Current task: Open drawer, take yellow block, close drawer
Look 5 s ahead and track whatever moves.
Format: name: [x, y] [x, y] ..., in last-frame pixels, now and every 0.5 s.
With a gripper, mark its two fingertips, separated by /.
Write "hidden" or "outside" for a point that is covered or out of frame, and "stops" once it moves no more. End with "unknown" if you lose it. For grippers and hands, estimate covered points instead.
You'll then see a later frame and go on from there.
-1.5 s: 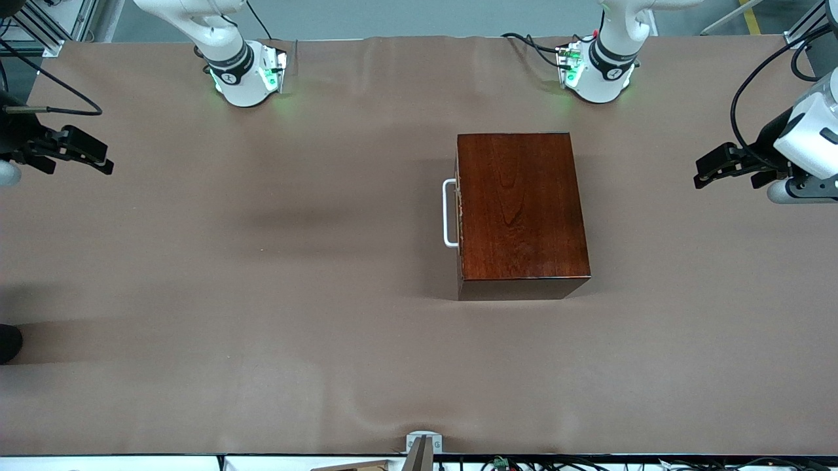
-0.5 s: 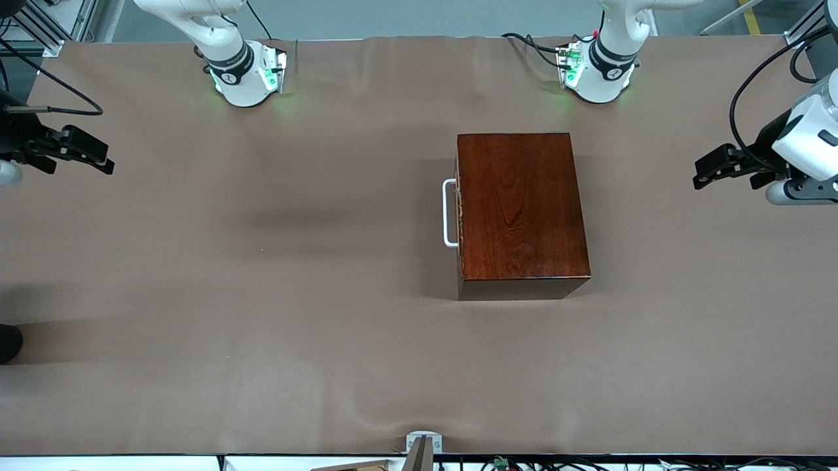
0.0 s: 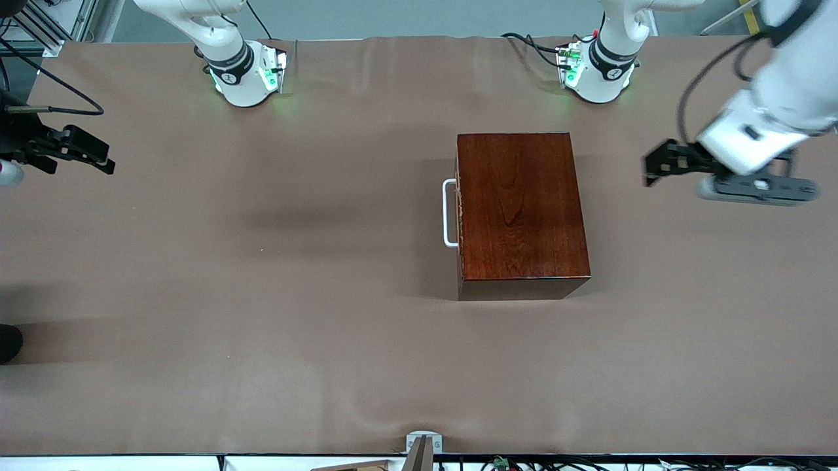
wooden drawer with white handle: [508, 215] [508, 215] [508, 215] [508, 215] [508, 215] [508, 215] [508, 215] [502, 215] [494, 215] [487, 215] [481, 215]
robot's left gripper: [649, 183]/[703, 187] [499, 151]/[550, 161] [403, 164]/[447, 169] [404, 198]/[443, 198] [411, 205]/[447, 208] [410, 206]/[445, 208] [411, 209]/[447, 208] [412, 212]/[447, 210] [406, 216]/[442, 214] [390, 216]/[426, 216] [383, 215]/[419, 216]

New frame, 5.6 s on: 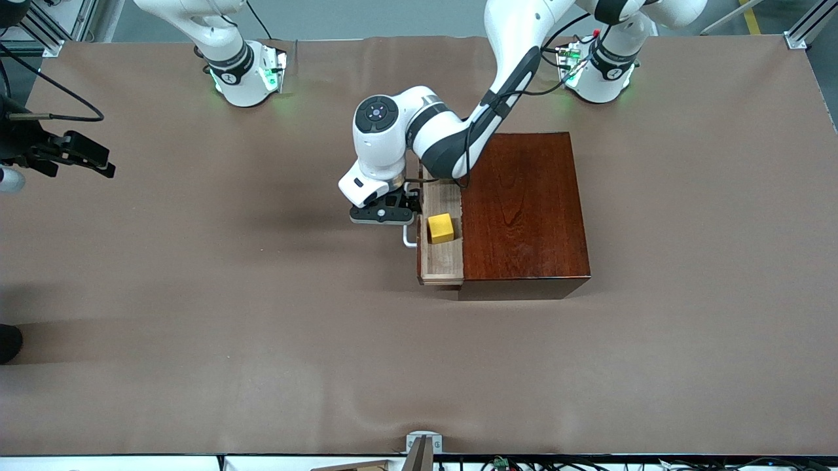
wooden drawer with white handle: [469, 215] [461, 215] [455, 215] [452, 215] stops
yellow block: [440, 228] [433, 228] [427, 228] [423, 228] stops
robot's left gripper: [370, 214]/[406, 215] [363, 213]/[400, 215] [360, 213]/[397, 215] [350, 211]/[387, 215] [353, 212]/[392, 215] [409, 200]/[456, 196] [595, 195]/[647, 188] [684, 188]/[735, 183] [691, 191]/[742, 187] stops
robot's right gripper: [58, 172]/[111, 173] [58, 172]/[111, 173] [58, 172]/[111, 173] [58, 176]/[110, 177] [91, 198]/[139, 199] [135, 208]/[181, 207] [206, 200]/[251, 207] [284, 199]/[323, 215] [353, 204]/[381, 232] [399, 214]/[415, 249] [420, 210]/[427, 246]

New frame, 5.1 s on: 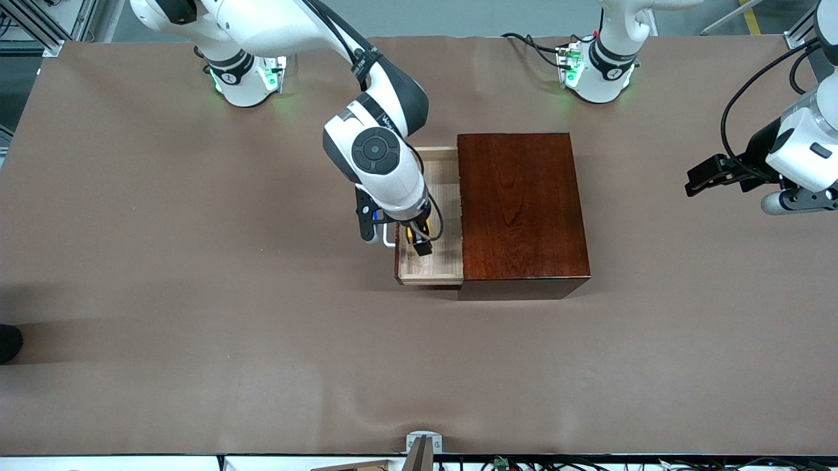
yellow block: [419, 229] [419, 229] [419, 229] [419, 229] [391, 234] [358, 240] [313, 249] [250, 263] [204, 279] [196, 300] [189, 309]
robot's left gripper: [690, 192]/[741, 188] [690, 192]/[741, 188] [689, 192]/[740, 188] [688, 192]/[739, 188] [687, 193]/[739, 189] [687, 194]/[738, 190] [651, 188]/[703, 187] [536, 148]/[588, 151] [416, 125]/[457, 145] [378, 153]/[389, 190] [382, 189]/[381, 223]
robot's right gripper: [420, 209]/[427, 246] [420, 204]/[425, 240] [420, 207]/[425, 241] [422, 220]/[425, 240] [421, 213]/[424, 235] [377, 218]/[385, 240] [299, 234]/[313, 252] [236, 242]/[255, 254] [198, 274]/[217, 279] [189, 294]/[208, 297] [181, 304]/[200, 307]

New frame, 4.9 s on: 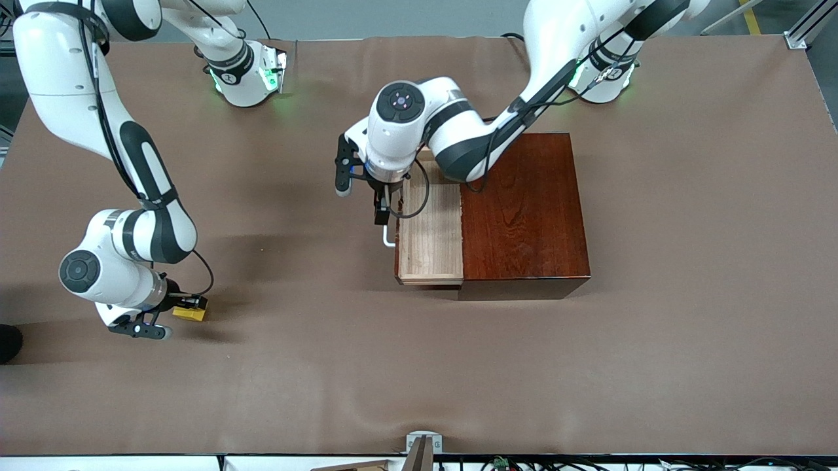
wooden drawer with white handle: [448, 215] [448, 215] [453, 215] [473, 215] [501, 215] [508, 215] stops
robot's left gripper: [380, 184]/[379, 219] [389, 198]/[387, 232] [396, 200]/[395, 234] [418, 200]/[418, 235] [447, 200]/[448, 235] [455, 199]/[457, 234] [433, 196]/[445, 227] [456, 176]/[503, 185] [588, 194]/[644, 189] [703, 174]/[761, 176] [702, 174]/[758, 177]
robot's right gripper: [181, 303]/[201, 306] [173, 300]/[199, 305] [146, 284]/[183, 290] [121, 252]/[165, 251] [83, 208]/[134, 203] [80, 179]/[134, 172] [68, 178]/[124, 172] [66, 177]/[122, 173] [69, 172]/[123, 173] [59, 168]/[115, 170] [47, 164]/[104, 166]

